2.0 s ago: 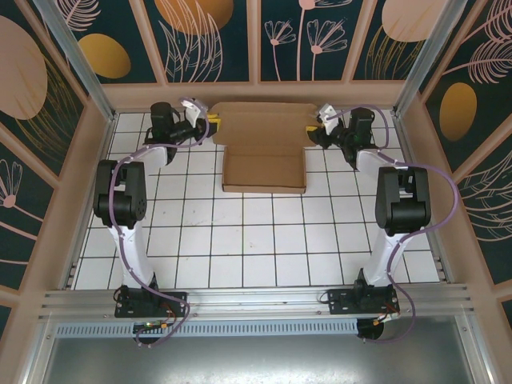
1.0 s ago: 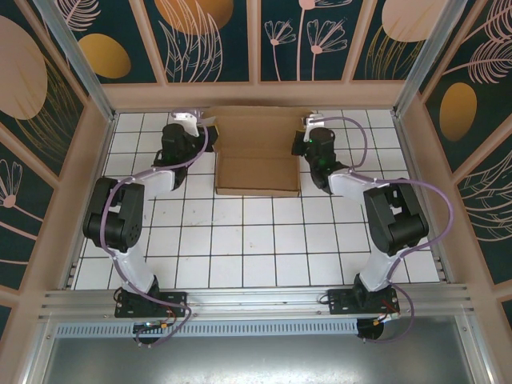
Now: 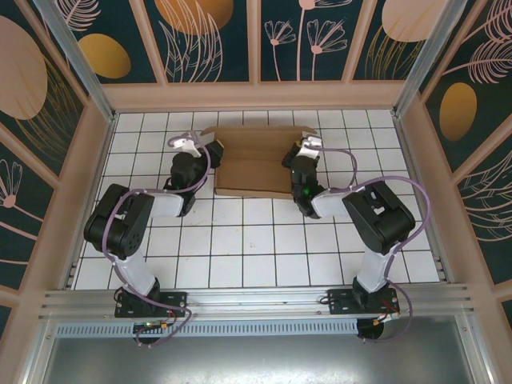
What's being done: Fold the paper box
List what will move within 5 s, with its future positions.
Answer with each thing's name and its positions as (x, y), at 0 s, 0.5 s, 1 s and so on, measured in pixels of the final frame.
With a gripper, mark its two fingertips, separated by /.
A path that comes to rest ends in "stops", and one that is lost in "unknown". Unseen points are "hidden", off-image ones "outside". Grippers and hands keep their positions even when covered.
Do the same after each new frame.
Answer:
brown cardboard box: (258, 161) (254, 175) (255, 173) (256, 170) (257, 170) (259, 169) (261, 164) (262, 164) (262, 164) (261, 170) (262, 172)
robot's left gripper: (215, 143)/(219, 141) (212, 156)/(216, 155) (208, 172)/(210, 171) (209, 168)/(212, 167) (210, 165)/(214, 163) (208, 170)/(225, 164) (173, 185)/(195, 175) (191, 108)/(218, 103) (212, 131)/(234, 131) (218, 149)/(234, 148) (215, 160)/(228, 158)
robot's right gripper: (300, 142)/(300, 142) (298, 156)/(298, 156) (289, 171)/(302, 171) (298, 177)/(315, 176) (325, 154)/(336, 155) (286, 147)/(290, 147) (284, 165)/(292, 165) (295, 136)/(323, 136) (310, 154)/(325, 169) (294, 173)/(310, 186) (292, 168)/(308, 178)

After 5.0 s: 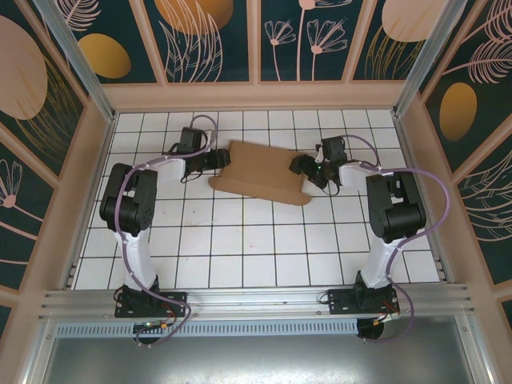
brown cardboard box: (262, 172) (259, 171) (255, 169) (254, 169) (254, 168) (254, 163) (253, 164) (250, 165) (248, 165) (257, 163) (262, 165)
robot's left gripper: (216, 160)/(228, 158) (218, 161)/(226, 159) (216, 159)/(219, 158) (215, 158)/(217, 157) (216, 156)/(218, 155) (215, 155)/(218, 154) (214, 155)/(217, 154) (211, 156)/(213, 155) (209, 156)/(210, 155) (202, 160)/(209, 155) (224, 142)/(240, 152)
robot's right gripper: (292, 168)/(308, 178) (300, 164)/(317, 176) (294, 163)/(308, 175) (282, 158)/(303, 153) (253, 186)/(266, 162) (257, 182)/(263, 168) (271, 150)/(288, 138) (296, 156)/(313, 164) (284, 153)/(293, 165) (280, 163)/(284, 171) (290, 166)/(292, 175)

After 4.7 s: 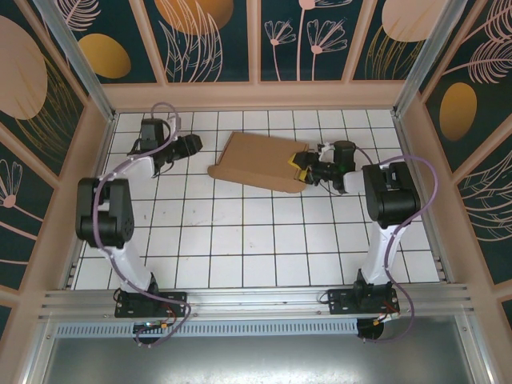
brown cardboard box: (261, 162) (262, 167) (263, 167) (258, 164) (254, 159) (254, 159) (256, 170) (257, 196) (257, 195) stops
robot's left gripper: (190, 146)/(201, 143) (235, 159)/(248, 173) (239, 162)/(247, 177) (240, 166)/(246, 184) (242, 155)/(247, 169) (240, 157)/(242, 168) (241, 164)/(245, 178) (246, 187)/(249, 204) (251, 174)/(257, 198) (253, 166)/(261, 194) (254, 164)/(262, 193)
robot's right gripper: (289, 161)/(292, 170) (290, 169)/(292, 179) (291, 168)/(291, 179) (289, 166)/(289, 176) (287, 162)/(285, 174) (294, 154)/(294, 175) (327, 154)/(337, 172) (301, 181)/(309, 190) (304, 176)/(315, 189) (306, 170)/(318, 183) (316, 167)/(331, 184)

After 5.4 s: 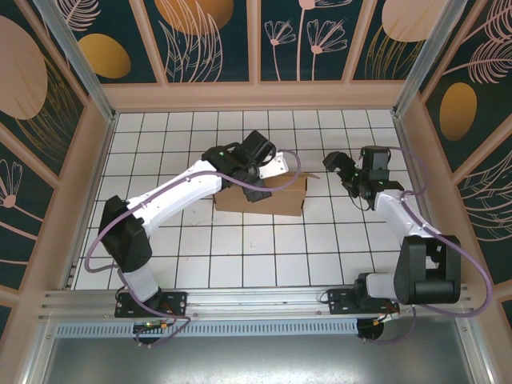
robot's left gripper: (254, 160)/(264, 189) (243, 138)/(263, 158) (239, 146)/(239, 146) (232, 141)/(232, 141) (239, 149)/(239, 149) (244, 171)/(244, 171) stops
robot's right gripper: (327, 162)/(343, 179) (329, 149)/(335, 152) (285, 152)/(285, 152) (281, 155)/(281, 155) (281, 174)/(282, 174) (281, 173)/(281, 173) (288, 169)/(306, 172) (296, 182)/(312, 188) (298, 182)/(304, 186) (298, 165)/(310, 166) (281, 175)/(287, 175)

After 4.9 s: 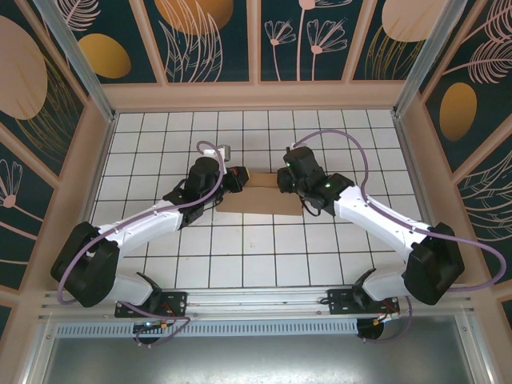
robot's left gripper: (247, 171)/(247, 171) (246, 171)/(248, 171) (203, 164)/(221, 159) (206, 177)/(222, 171) (207, 176)/(222, 170) (191, 156)/(211, 155) (199, 147)/(216, 161) (195, 157)/(205, 173) (198, 164)/(206, 178) (201, 165)/(206, 173) (204, 170)/(204, 170)
robot's right gripper: (282, 175)/(288, 175) (281, 176)/(285, 175) (280, 174)/(284, 174) (280, 174)/(284, 174) (276, 173)/(283, 173) (274, 166)/(289, 163) (272, 163)/(284, 154) (281, 163)/(291, 151) (287, 165)/(295, 154) (309, 151)/(316, 145) (307, 166)/(315, 154)

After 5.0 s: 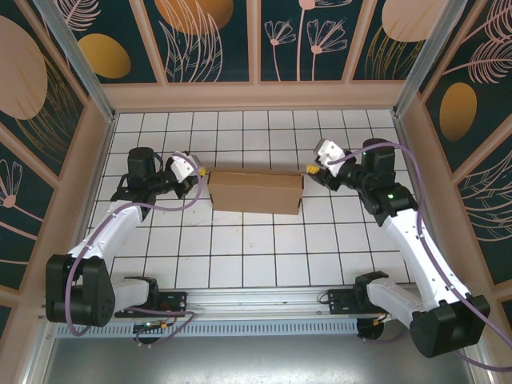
brown cardboard box: (256, 191) (256, 191) (256, 190) (252, 186) (250, 179) (253, 174) (250, 176) (250, 177) (251, 179) stops
robot's left gripper: (204, 170)/(204, 170) (204, 170)/(204, 170) (204, 170)/(204, 170) (206, 168)/(206, 168) (203, 158)/(203, 158) (200, 162)/(201, 162) (200, 159)/(200, 159) (200, 159)/(200, 159) (202, 162)/(202, 162) stops
robot's right gripper: (308, 166)/(315, 153) (307, 179)/(312, 167) (308, 175)/(308, 173) (306, 170)/(306, 170) (300, 162)/(300, 161) (299, 150)/(299, 150) (298, 154)/(298, 154) (298, 154)/(298, 154) (298, 158)/(298, 158) (300, 162)/(300, 162) (299, 165)/(299, 165)

